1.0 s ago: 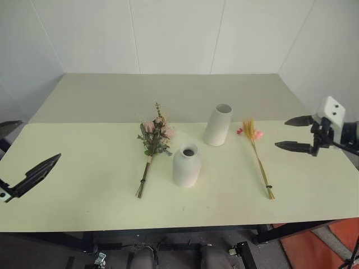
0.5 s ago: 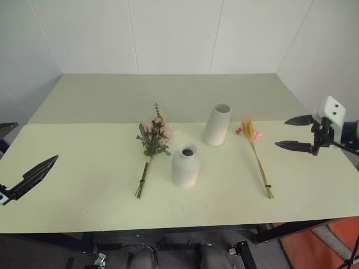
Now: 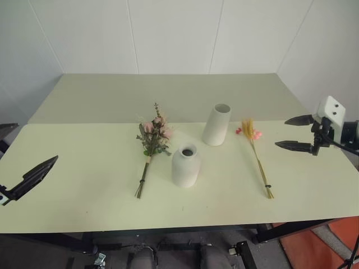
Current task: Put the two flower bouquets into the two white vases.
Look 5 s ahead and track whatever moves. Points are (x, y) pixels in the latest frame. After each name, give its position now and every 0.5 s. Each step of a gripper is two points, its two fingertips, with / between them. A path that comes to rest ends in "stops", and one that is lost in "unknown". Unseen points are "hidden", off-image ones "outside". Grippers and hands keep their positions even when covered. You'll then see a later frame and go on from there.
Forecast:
yellow wheat bouquet with pink flowers: (256, 150) (256, 150) (256, 150) (256, 150) (262, 124) (278, 60) (284, 8) (261, 27) (248, 47) (223, 77) (226, 78)
left gripper: (19, 124)/(58, 156) (61, 119)/(90, 151) (123, 117)/(136, 149) (125, 121)/(137, 153) (123, 122)/(137, 154) (117, 119)/(132, 151) (112, 115)/(128, 147) (108, 119)/(125, 150) (106, 119)/(124, 150) (104, 116)/(123, 146) (112, 113)/(130, 117)
right gripper: (284, 123)/(275, 143) (297, 118)/(284, 137) (275, 112)/(257, 140) (262, 123)/(250, 152) (263, 106)/(256, 129) (278, 50)/(273, 58) (285, 2)/(281, 0) (257, 33)/(253, 31) (240, 65)/(236, 63) (241, 88)/(222, 94) (275, 88)/(256, 107)

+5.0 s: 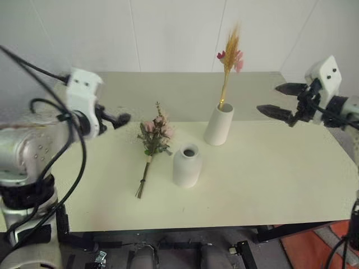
pink rose bouquet: (152, 145) (153, 145) (155, 144) (157, 144) (129, 70) (146, 36) (182, 35) (190, 45) (196, 59) (201, 77) (195, 102)
left gripper: (112, 113)/(130, 117) (135, 141)/(150, 152) (148, 147)/(161, 160) (151, 156)/(157, 160) (135, 103)/(139, 102) (158, 75)/(162, 72) (193, 76)/(197, 74) (197, 90)/(201, 89) (200, 105)/(204, 105) (201, 119)/(203, 124) (194, 130)/(194, 152)
right gripper: (275, 88)/(256, 107) (274, 122)/(266, 145) (282, 126)/(271, 148) (287, 131)/(278, 155) (299, 130)/(292, 157) (301, 134)/(294, 161) (302, 138)/(293, 165) (302, 137)/(292, 163) (302, 137)/(292, 164) stops

